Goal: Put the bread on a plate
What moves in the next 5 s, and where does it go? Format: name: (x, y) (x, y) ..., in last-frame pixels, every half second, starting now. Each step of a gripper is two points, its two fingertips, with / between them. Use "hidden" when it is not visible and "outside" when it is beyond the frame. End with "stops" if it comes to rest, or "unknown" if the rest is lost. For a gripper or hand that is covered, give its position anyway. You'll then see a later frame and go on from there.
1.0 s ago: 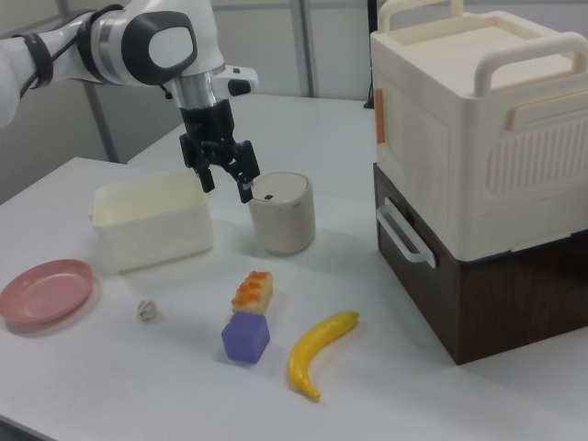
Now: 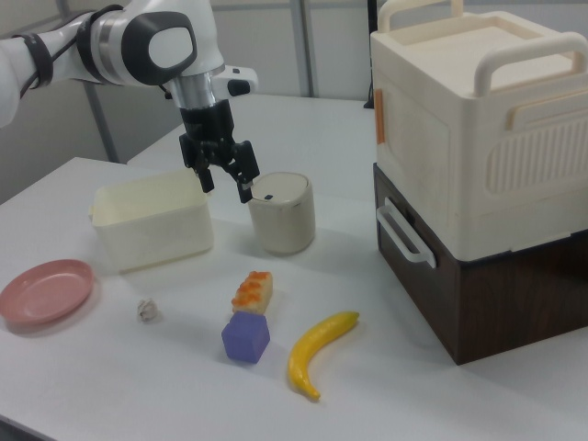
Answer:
bread with orange topping: (253, 295) (253, 295) (253, 295) (253, 295) (253, 295) (253, 295) (251, 295) (246, 295) (242, 295) (231, 282) (212, 253)
gripper: (247, 201)/(212, 192) (247, 201)/(212, 192) (247, 200)/(212, 192) (251, 200)/(214, 193) (252, 204)/(214, 198) (274, 236)/(233, 230) (300, 286)/(258, 280) (287, 309)/(245, 304) (275, 310)/(235, 305) (241, 300)/(233, 299) (221, 264)/(216, 263)

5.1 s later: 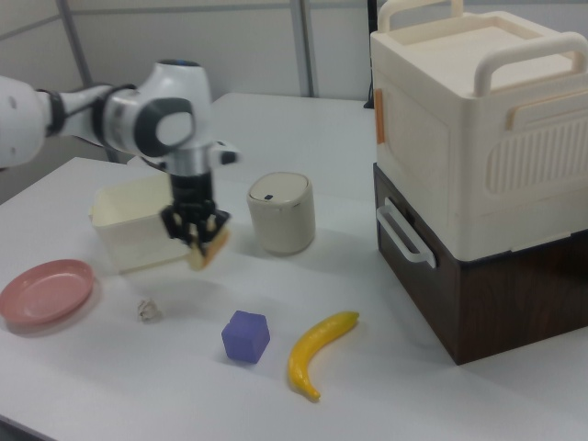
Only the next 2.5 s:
bread with orange topping: (208, 247) (131, 248) (55, 249) (44, 263) (36, 278) (30, 288)
gripper: (203, 258)/(198, 258) (100, 259)/(95, 258) (46, 257)/(40, 256) (57, 266)/(23, 263) (124, 219)/(87, 214) (192, 195)/(159, 185)

